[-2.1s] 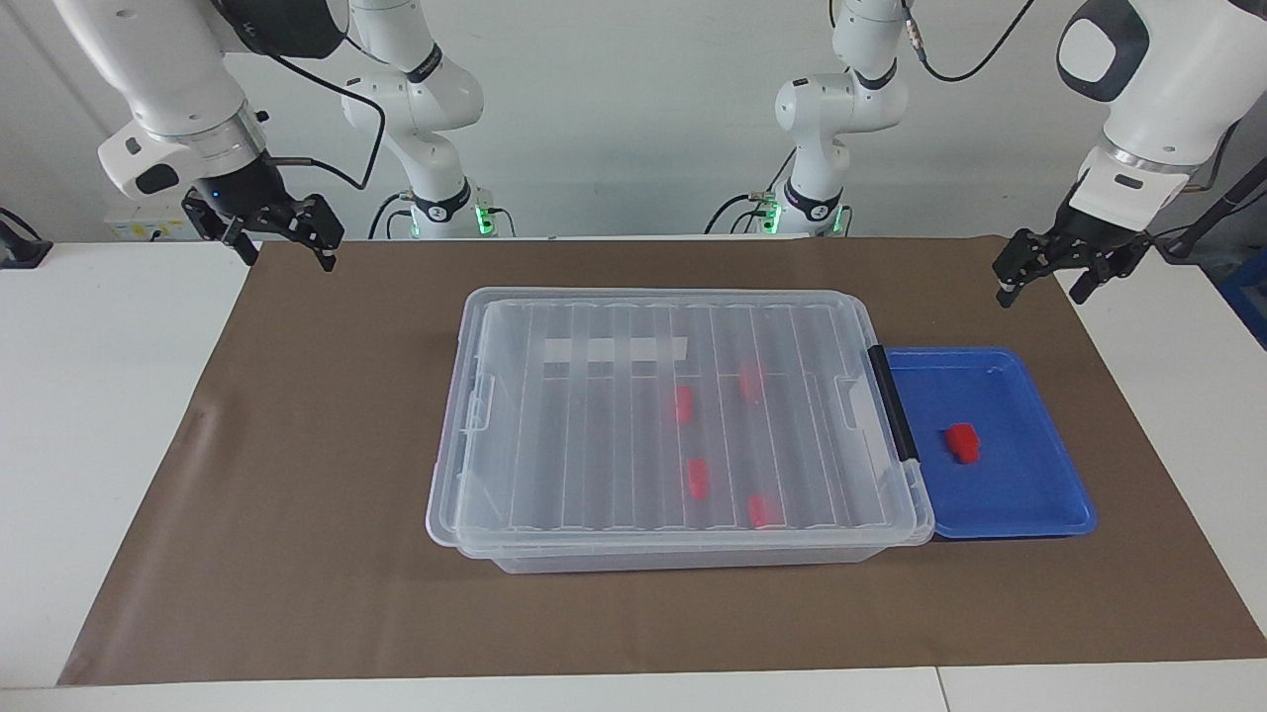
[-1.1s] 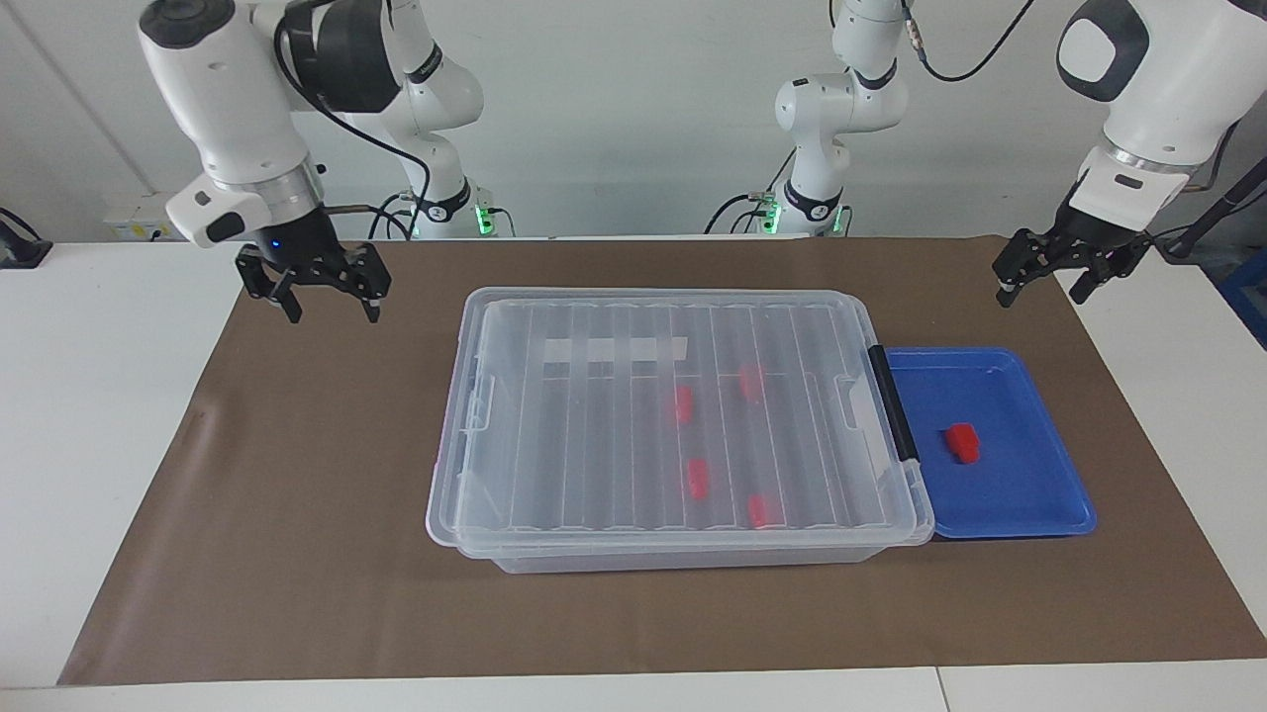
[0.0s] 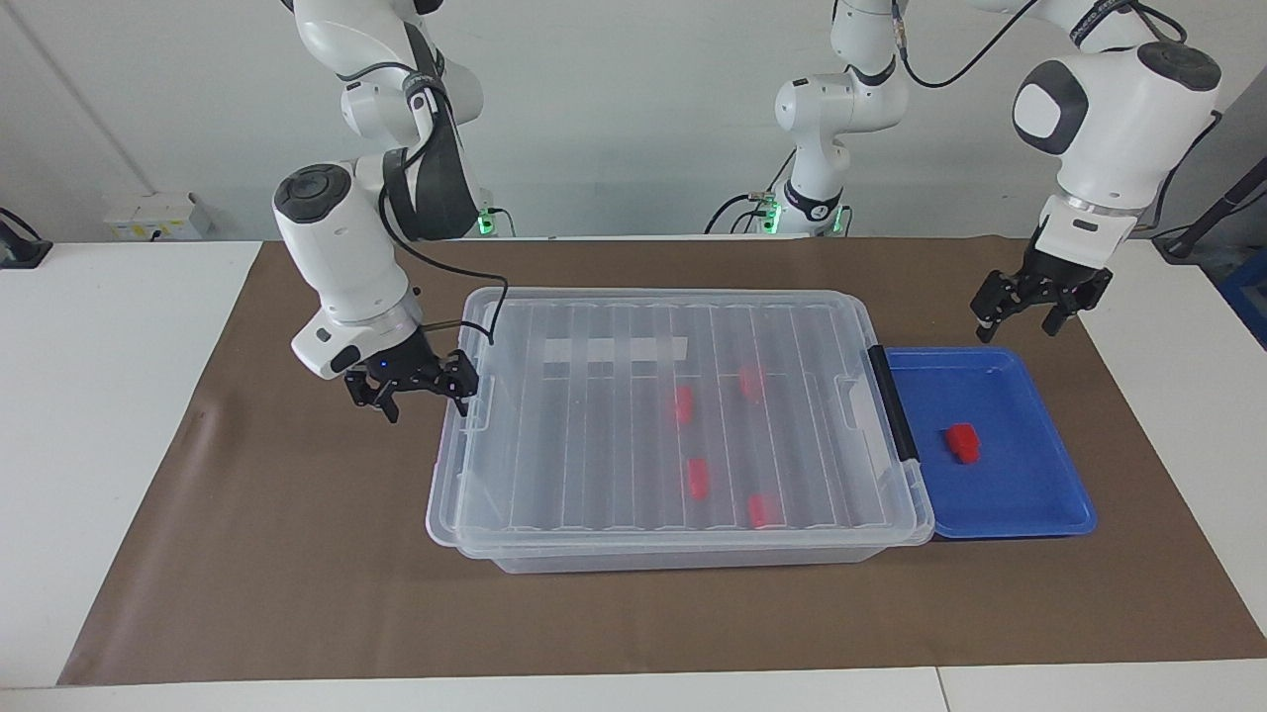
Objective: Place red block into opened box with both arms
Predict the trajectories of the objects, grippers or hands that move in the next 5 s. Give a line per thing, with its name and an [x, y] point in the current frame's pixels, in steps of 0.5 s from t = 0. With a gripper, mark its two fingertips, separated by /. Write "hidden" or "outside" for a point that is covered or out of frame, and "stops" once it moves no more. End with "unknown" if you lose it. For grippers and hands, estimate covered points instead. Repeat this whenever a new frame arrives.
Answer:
clear plastic lid: [671, 411] [629, 413] [599, 412] [574, 411] [559, 411] [545, 411] stops
red block: [962, 443] [962, 443] [962, 443] [963, 444] [966, 444] [979, 427] [955, 410] [879, 426] [823, 454] [807, 468] [800, 467]
robot's left gripper: [983, 365]/[1041, 356] [969, 413]/[1024, 404] [943, 452]/[992, 442] [940, 451]/[988, 442] [953, 451]/[971, 448] [973, 432]/[992, 429] [950, 416]/[964, 408] [860, 436]/[874, 427] [813, 464]/[832, 457] [791, 479]/[809, 473] [789, 475]/[808, 470]
robot's right gripper: [388, 424]/[452, 420] [353, 426]/[417, 426] [325, 421]/[389, 423] [301, 410]/[367, 414] [288, 405]/[353, 411] [270, 397]/[335, 405] [255, 390]/[321, 399] [250, 388]/[316, 397] [231, 345]/[300, 355] [228, 278]/[298, 286] [233, 263]/[302, 272]

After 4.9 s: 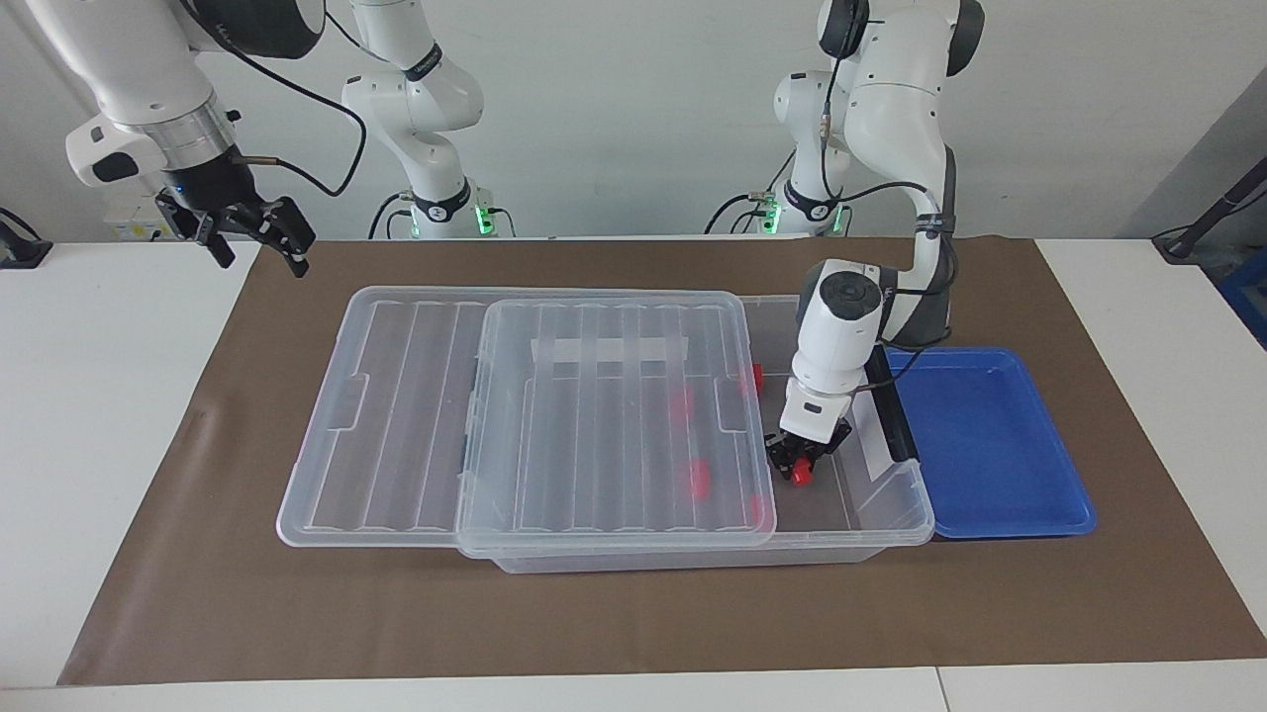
clear plastic lid: [536, 411] [536, 411] [536, 411] [536, 411] [536, 411] [536, 411] [536, 411] [539, 411] [562, 411] [590, 411] [626, 411]
robot's left gripper: [789, 475]/[808, 470] [780, 476]/[821, 464] [784, 474]/[830, 454] [799, 433]/[846, 408] [832, 400]/[881, 371] [936, 329]/[996, 306] [980, 309]/[1044, 290] [979, 308]/[1043, 290] [972, 307]/[1037, 292] [970, 306]/[1033, 293] [987, 303]/[1049, 289]
robot's right gripper: [232, 263]/[301, 272] [234, 263]/[303, 272] [234, 263]/[303, 272] [235, 263]/[304, 272] [236, 264]/[304, 273] [267, 303]/[286, 304] [273, 390]/[273, 390] [295, 429]/[296, 429] [340, 433]/[340, 433] [367, 432]/[368, 432] [400, 429]/[400, 429]

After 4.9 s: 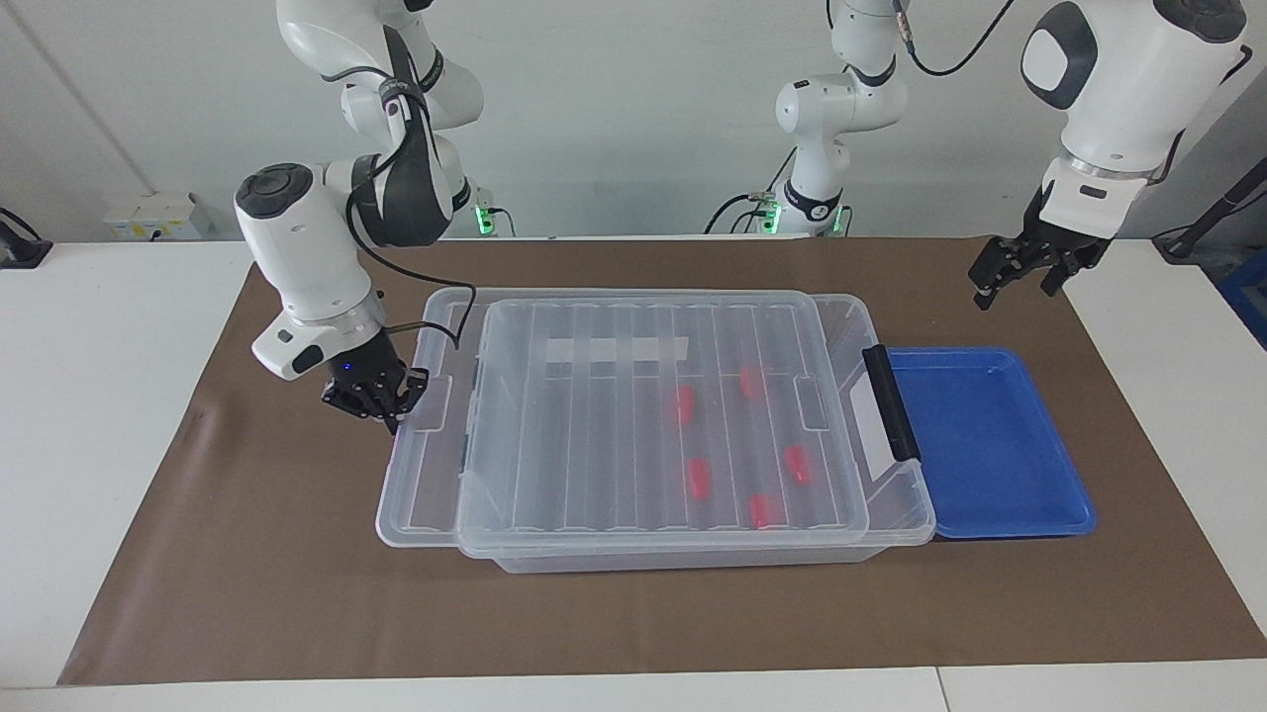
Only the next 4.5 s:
clear plastic lid: [624, 411] [648, 411] [664, 411] [675, 411] stops
robot's left gripper: [987, 303]/[1049, 289] [986, 302]/[1050, 290] [979, 301]/[1041, 291] [968, 299]/[1029, 290] stops
robot's right gripper: [397, 430]/[398, 430] [424, 426]/[424, 426] [439, 424]/[440, 423] [453, 421]/[454, 421] [455, 419]/[455, 419] [354, 393]/[400, 389] [281, 300]/[353, 304] [266, 274]/[338, 280] [276, 276]/[347, 281] [277, 275]/[348, 280]

